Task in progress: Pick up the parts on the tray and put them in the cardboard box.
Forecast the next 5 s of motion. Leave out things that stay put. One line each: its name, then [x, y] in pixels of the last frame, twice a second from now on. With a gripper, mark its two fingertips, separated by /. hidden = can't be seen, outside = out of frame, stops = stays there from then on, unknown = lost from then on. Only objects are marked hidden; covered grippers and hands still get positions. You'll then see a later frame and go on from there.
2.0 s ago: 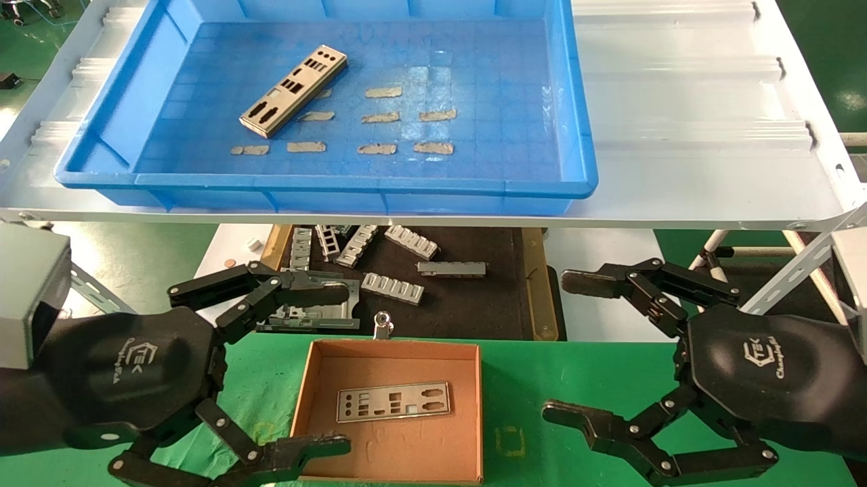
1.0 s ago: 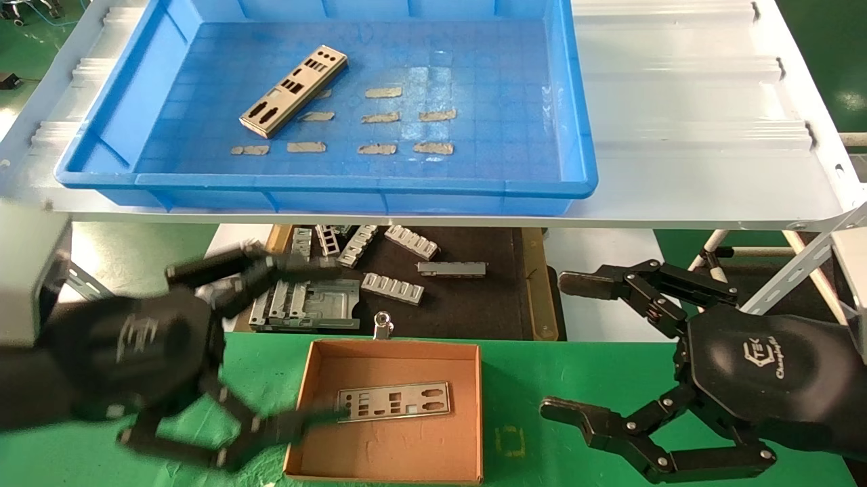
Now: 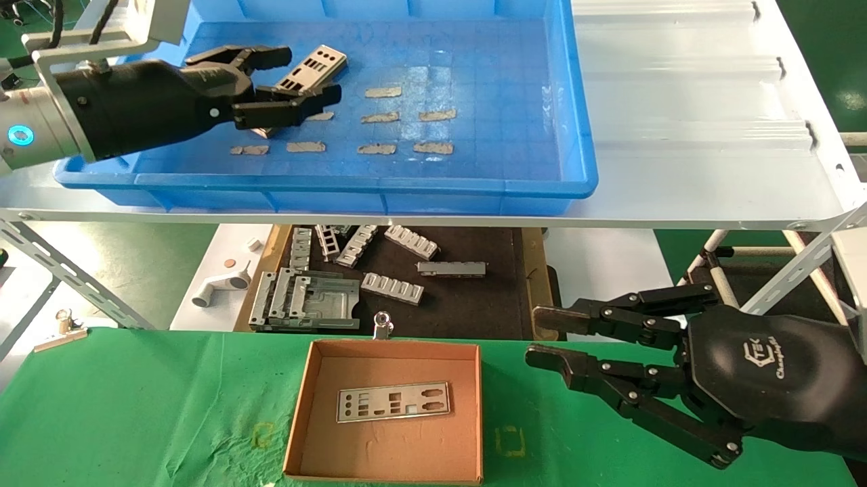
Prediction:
left gripper: [290, 55]/[340, 93] [289, 54]/[340, 88] [284, 58]/[337, 89] [289, 58]/[332, 84] [303, 61]/[325, 74] [309, 61]/[317, 65] [300, 58]/[317, 69] [291, 56]/[317, 73] [282, 58]/[318, 80] stops

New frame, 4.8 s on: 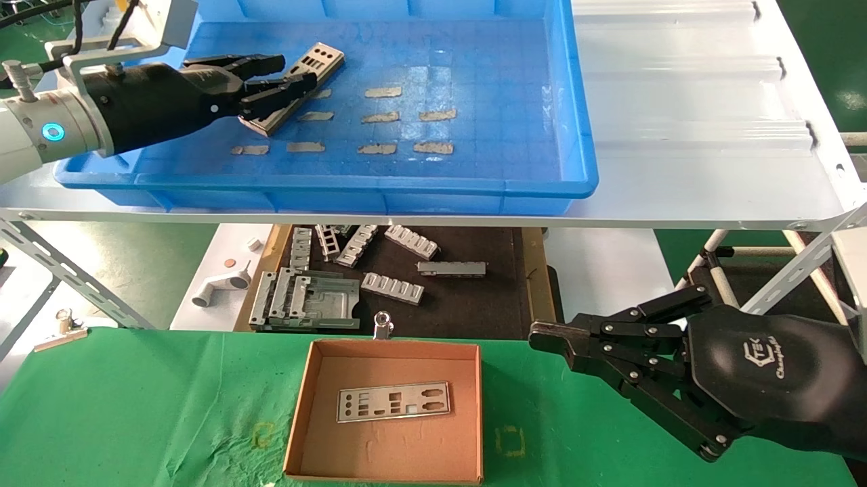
silver metal I/O shield plate: [291, 85] [289, 81] [286, 57] [286, 76] [317, 248] [353, 387] [380, 415] [388, 401] stops
left gripper: [284, 62]/[317, 80] [287, 58]/[313, 73] [280, 32]/[306, 50] [288, 40]/[306, 77] [330, 212]/[334, 272] [372, 360]/[370, 410] [400, 395]/[398, 434] [406, 381]/[406, 417] [404, 377]/[405, 420] [403, 360]/[408, 426] [394, 325]/[408, 410]

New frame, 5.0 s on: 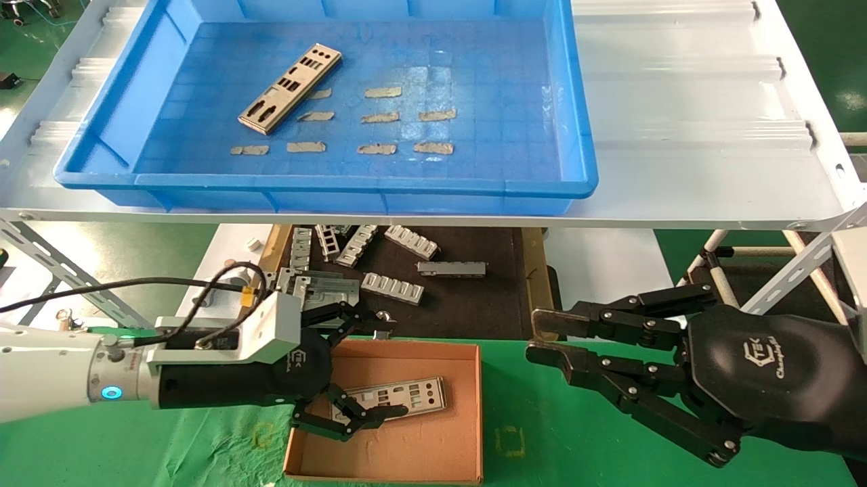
left gripper: [394, 325]/[408, 410] [380, 301]/[394, 398] [366, 281]/[378, 396] [350, 294]/[352, 448] [348, 294]/[348, 450] [349, 292]/[350, 445] stops
right gripper: [532, 318]/[527, 352] [545, 298]/[532, 380] [557, 283]/[539, 404] [562, 280]/[543, 409] stops

